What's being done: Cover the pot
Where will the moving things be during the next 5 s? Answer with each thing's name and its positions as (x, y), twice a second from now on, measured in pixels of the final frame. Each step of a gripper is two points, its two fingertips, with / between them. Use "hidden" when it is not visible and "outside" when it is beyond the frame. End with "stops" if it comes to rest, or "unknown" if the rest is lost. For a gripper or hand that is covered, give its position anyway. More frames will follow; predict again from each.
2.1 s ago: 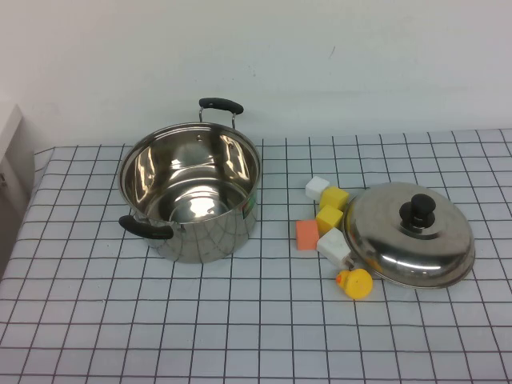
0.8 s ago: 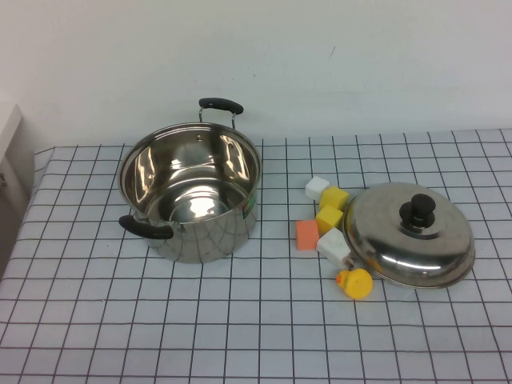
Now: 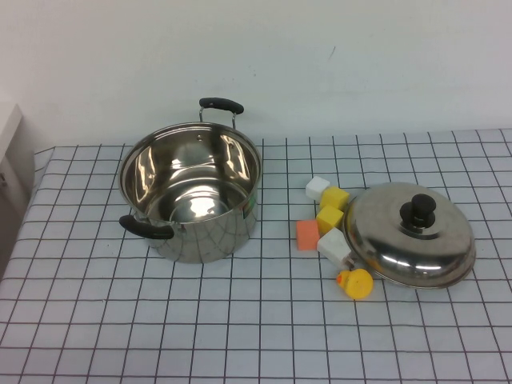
steel pot lid with black knob: (409, 234) (409, 234) (409, 234) (409, 234) (413, 233) (417, 223) (420, 207) (375, 137) (266, 103) (196, 139) (185, 160)
robot's right gripper: outside (503, 103)/outside (422, 148)/(462, 143) (403, 193)/(437, 194) (415, 197)/(448, 199) (409, 206)/(440, 207) (414, 203)/(437, 204) (423, 61)/(451, 57) (232, 73)/(255, 61) (175, 105)/(196, 97) (178, 139)/(198, 130)

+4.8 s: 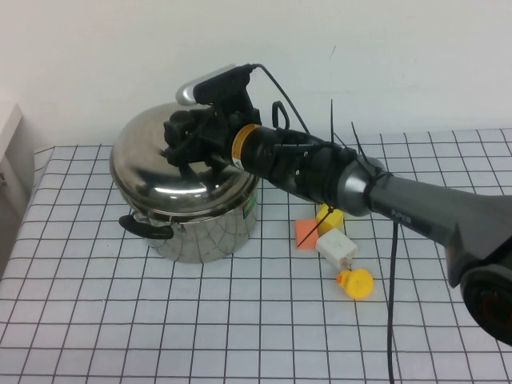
steel pot lid with black knob: (185, 159) (186, 162) (188, 164) (190, 166) stops
robot's right gripper: (170, 127)/(190, 117) (175, 139)/(195, 130) (161, 118)/(180, 105) (166, 139)/(184, 126) (166, 140)/(184, 128) (169, 139)/(190, 126) (167, 70)/(188, 60) (133, 31)/(133, 30) outside (418, 81)/(418, 81) outside

